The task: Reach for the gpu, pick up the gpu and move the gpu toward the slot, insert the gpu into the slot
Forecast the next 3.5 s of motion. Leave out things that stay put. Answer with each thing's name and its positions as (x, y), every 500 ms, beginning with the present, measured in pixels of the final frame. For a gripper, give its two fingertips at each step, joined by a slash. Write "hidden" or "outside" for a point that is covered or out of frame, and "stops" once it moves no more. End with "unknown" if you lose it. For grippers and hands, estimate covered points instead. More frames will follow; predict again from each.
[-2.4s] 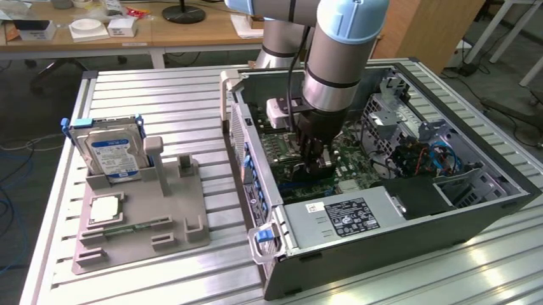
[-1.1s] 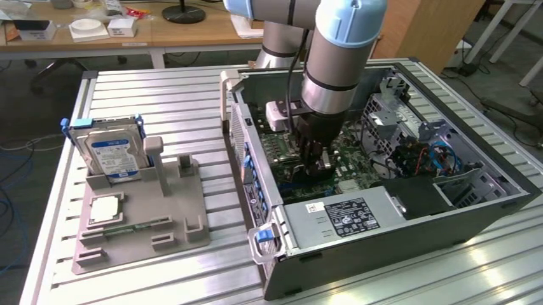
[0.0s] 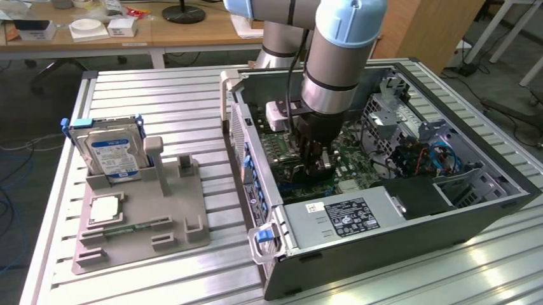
gripper: (303, 172)/(305, 178) (302, 170)/(306, 179) (303, 166)/(308, 176) (305, 163)/(309, 172) (305, 160)/(310, 170) (306, 159)/(310, 169) (307, 162)/(309, 166) (308, 164)/(308, 164)

